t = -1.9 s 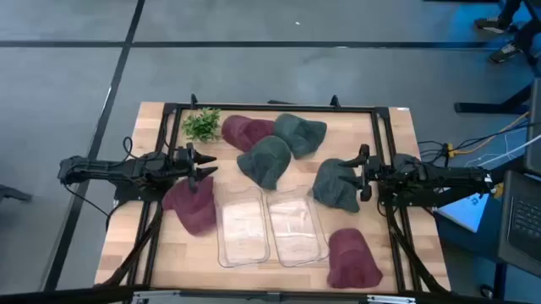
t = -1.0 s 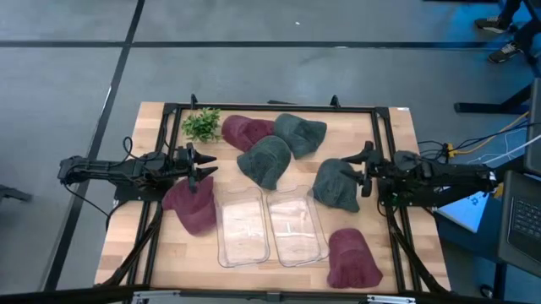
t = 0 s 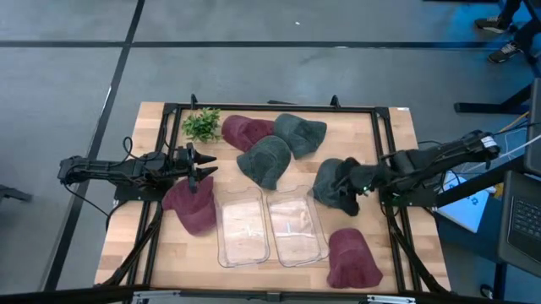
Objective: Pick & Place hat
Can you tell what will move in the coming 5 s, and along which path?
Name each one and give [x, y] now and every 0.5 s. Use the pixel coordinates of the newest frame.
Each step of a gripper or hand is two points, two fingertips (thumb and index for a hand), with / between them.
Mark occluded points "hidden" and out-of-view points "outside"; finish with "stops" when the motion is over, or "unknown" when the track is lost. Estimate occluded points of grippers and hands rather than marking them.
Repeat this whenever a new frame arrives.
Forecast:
robot's right gripper: [329, 199]/[331, 188] [330, 212]/[331, 201] [332, 213]/[333, 201] [329, 210]/[331, 199] [331, 211]/[332, 199] [329, 210]/[330, 198] [330, 209]/[331, 199] [329, 206]/[330, 203] [329, 205]/[330, 202] [332, 196]/[333, 193] [336, 186]/[337, 184]

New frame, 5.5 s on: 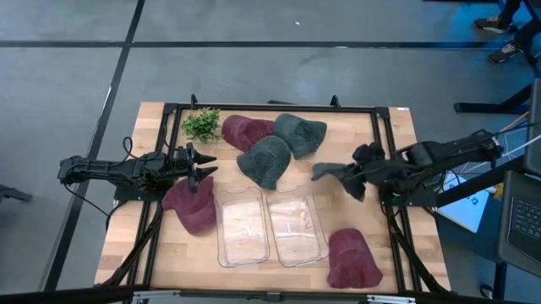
dark green cap: [339, 179] [330, 157] [322, 170] [308, 198] [306, 206] [309, 220] [306, 226] [300, 224] [297, 221] stops
robot's right gripper: [344, 167]/[345, 166] [345, 148]/[346, 146] [337, 150]/[336, 148] [323, 178]/[322, 176] [319, 194]/[318, 191] [316, 211]/[314, 209] [311, 222]/[309, 221] [299, 220]/[297, 219] [299, 222]/[296, 220] [302, 220]/[296, 215] [309, 209]/[301, 197]

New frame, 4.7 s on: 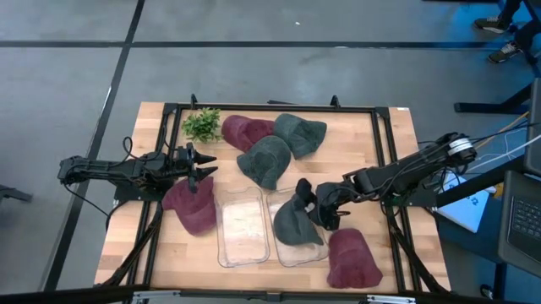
human hand: outside outside outside outside outside outside outside outside [339, 302]/[348, 300] [330, 302]/[343, 297] [321, 302]/[337, 290]
robot's right gripper: [301, 215]/[294, 207] [315, 206]/[308, 192] [329, 201]/[329, 188] [325, 200]/[323, 190] [304, 171]/[306, 162] [292, 135]/[298, 125] [301, 125]/[306, 112] [313, 122]/[316, 110] [311, 134]/[312, 123] [313, 140]/[317, 130] [316, 147]/[322, 139]

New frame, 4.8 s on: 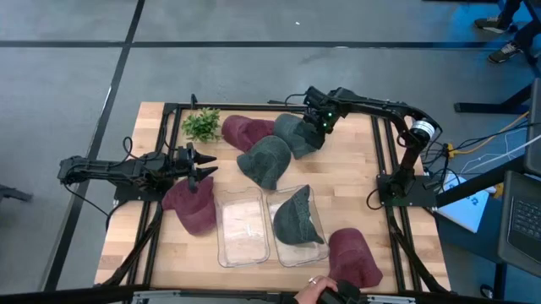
dark green cap: [299, 135] [299, 135] [299, 135] [299, 135] [299, 135] [298, 136] [298, 136] [299, 134] [306, 129] [306, 118] [300, 114]
human hand: [321, 302]/[337, 290] [320, 302]/[337, 290] [318, 302]/[335, 291] [316, 302]/[334, 291] [316, 302]/[333, 291] [319, 302]/[336, 291] [325, 302]/[342, 294] [338, 302]/[354, 300] [348, 302]/[362, 302] outside outside
robot's right gripper: [314, 143]/[320, 135] [315, 145]/[321, 137] [313, 146]/[319, 138] [313, 149]/[319, 141] [316, 145]/[319, 142] [316, 144]/[317, 142] [317, 139]/[318, 138] [318, 130]/[320, 129] [316, 120]/[318, 119] [314, 107]/[315, 106] [312, 97]/[313, 96]

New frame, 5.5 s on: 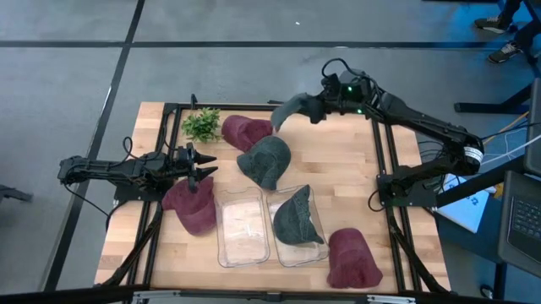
dark green cap: [293, 110] [283, 124] [276, 144] [280, 166] [289, 188] [299, 209] [297, 215] stops
robot's right gripper: [302, 100]/[303, 100] [293, 114]/[293, 113] [287, 130]/[287, 128] [290, 148]/[289, 145] [302, 179]/[300, 176] [313, 202]/[311, 200] [308, 208]/[305, 206] [314, 209]/[312, 207] [322, 210]/[320, 208] [314, 208]/[312, 206] [311, 204]/[309, 202]

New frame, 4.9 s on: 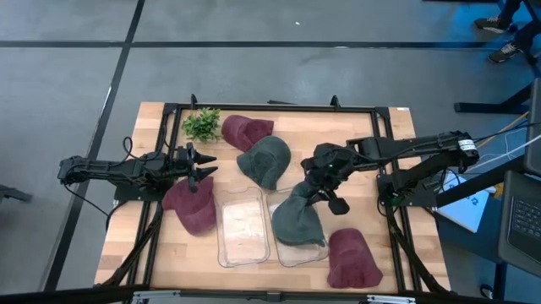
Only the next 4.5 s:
robot's right gripper: [307, 204]/[306, 201] [328, 207]/[326, 205] [313, 209]/[312, 206] [303, 218]/[301, 216] [307, 224]/[305, 221] [309, 219]/[304, 209] [314, 229]/[305, 215] [322, 268]/[315, 259] [308, 283]/[308, 282] [295, 271]/[295, 271]

